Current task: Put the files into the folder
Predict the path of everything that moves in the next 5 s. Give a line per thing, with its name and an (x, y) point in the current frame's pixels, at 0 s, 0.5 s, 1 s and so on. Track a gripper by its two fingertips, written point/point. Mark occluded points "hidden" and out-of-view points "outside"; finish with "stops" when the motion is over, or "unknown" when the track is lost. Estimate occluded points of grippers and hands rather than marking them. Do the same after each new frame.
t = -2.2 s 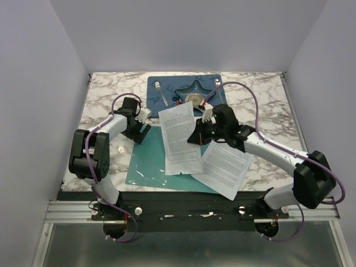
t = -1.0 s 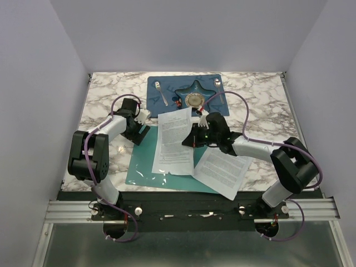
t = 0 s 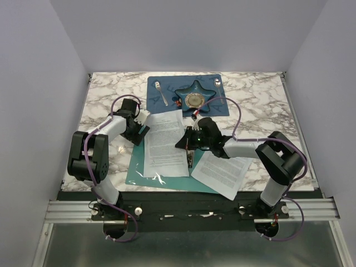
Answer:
printed paper sheet: (165, 144) (161, 150) (159, 151) (157, 152) (155, 152) stops
robot's left gripper: (125, 135)/(138, 144) (124, 136)/(137, 144) (123, 134)/(135, 142) (122, 135)/(135, 143) (122, 135)/(134, 143) (121, 135)/(134, 143) (121, 135)/(133, 143) (120, 135)/(132, 143) (119, 136)/(132, 144) (117, 132)/(129, 140) (150, 130)/(155, 135)
robot's right gripper: (176, 146)/(176, 146) (171, 150)/(171, 150) (170, 152)/(170, 152) (168, 153)/(168, 153) (168, 154)/(168, 154) (165, 155)/(166, 156) (165, 156)/(172, 159) (170, 163)/(174, 164) (169, 166)/(177, 168) (181, 163)/(188, 163) (197, 159)/(200, 160)

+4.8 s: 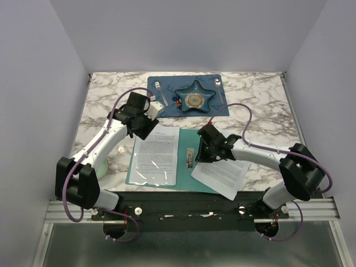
printed paper sheet: (155, 155) (155, 155) (155, 155) (153, 151) (153, 141) stops
printed paper sheet: (225, 164) (225, 164) (225, 164) (221, 164) (217, 165) stops
open teal folder with metal clip: (182, 159) (182, 159) (182, 159) (180, 156) (181, 151) stops
robot's left gripper: (137, 127)/(146, 135) (171, 138)/(174, 140) (184, 146)/(184, 147) (188, 151)/(188, 151) (187, 142)/(187, 142) (178, 136)/(186, 142) (177, 154)/(179, 156) (180, 153)/(181, 154) (179, 155)/(181, 156) stops
robot's right gripper: (196, 160)/(199, 160) (194, 159)/(196, 160) (193, 161)/(194, 162) (191, 161)/(191, 161) (190, 154)/(190, 154) (193, 149)/(193, 149) (197, 151)/(197, 151) (195, 152)/(195, 152) (191, 152)/(191, 152) (190, 153)/(190, 153) (188, 154)/(188, 154)

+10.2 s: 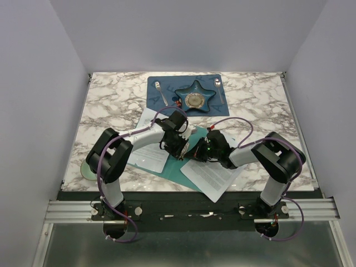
printed paper sheet: (151, 140) (151, 141) (150, 143) (148, 150) (146, 157) stops
printed paper sheet: (216, 165) (216, 164) (216, 163) (214, 157) (213, 151) stops
robot's left gripper: (178, 158)/(179, 158) (178, 159)/(178, 159) (178, 159)/(178, 159) (179, 159)/(179, 160) (177, 157)/(179, 159) (170, 140)/(177, 145) (157, 132)/(165, 137) (153, 138)/(160, 144) (152, 138)/(160, 144) (152, 139)/(159, 144) (151, 132)/(159, 138)
robot's right gripper: (185, 156)/(185, 156) (185, 155)/(185, 155) (185, 156)/(185, 156) (184, 156)/(184, 156) (183, 156)/(183, 156) (184, 158)/(184, 158) (184, 158)/(184, 158) (184, 154)/(184, 154) (177, 158)/(177, 158) (170, 147)/(170, 147) (176, 140)/(180, 141)

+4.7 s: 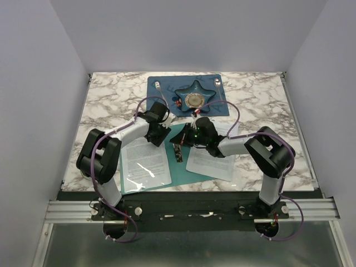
printed paper sheet: (212, 150) (212, 150) (212, 150) (211, 149) (209, 149) (204, 149) (201, 149) (202, 150) stops
robot's left gripper: (151, 139)/(158, 145) (152, 127)/(161, 133) (165, 130)/(173, 137) (168, 131)/(176, 137) (168, 132)/(177, 138) (166, 133)/(175, 138) (164, 133)/(173, 139) (163, 133)/(172, 139) (161, 132)/(170, 138) (160, 134)/(169, 140) (165, 137)/(173, 144)
robot's right gripper: (171, 141)/(171, 141) (185, 134)/(193, 136) (231, 141)/(242, 147) (234, 141)/(242, 144) (232, 136)/(232, 136) (224, 137)/(224, 137) (216, 135)/(216, 135) (215, 134)/(215, 134) (217, 136)/(224, 135) (220, 130)/(227, 130) (220, 135)/(225, 136)

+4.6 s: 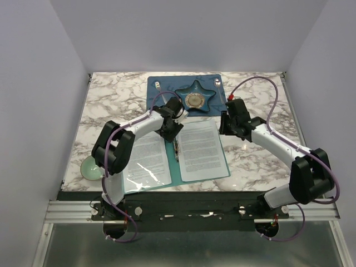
printed paper sheet: (146, 159) (147, 159) (149, 158) (151, 157) (153, 157) (155, 157) stops
printed paper sheet: (202, 150) (204, 151) (206, 152) (208, 153) (210, 154) (212, 155) stops
open teal folder with metal clip: (174, 154) (175, 154) (177, 155) (179, 155) (181, 156) (183, 156) stops
robot's left gripper: (161, 135)/(170, 141) (166, 137)/(174, 144) (176, 134)/(184, 142) (176, 131)/(183, 139) (167, 138)/(175, 145) (171, 139)/(179, 146) (178, 141)/(185, 150) (174, 125)/(184, 136) (144, 127)/(159, 135) (145, 136)/(159, 144) (144, 138)/(158, 146)
robot's right gripper: (220, 130)/(226, 131) (220, 136)/(225, 137) (222, 139)/(226, 140) (222, 140)/(227, 141) (222, 139)/(226, 140) (222, 139)/(226, 140) (223, 142)/(227, 143) (216, 140)/(221, 142) (190, 132)/(194, 133) (184, 133)/(188, 133) (183, 135)/(188, 135)

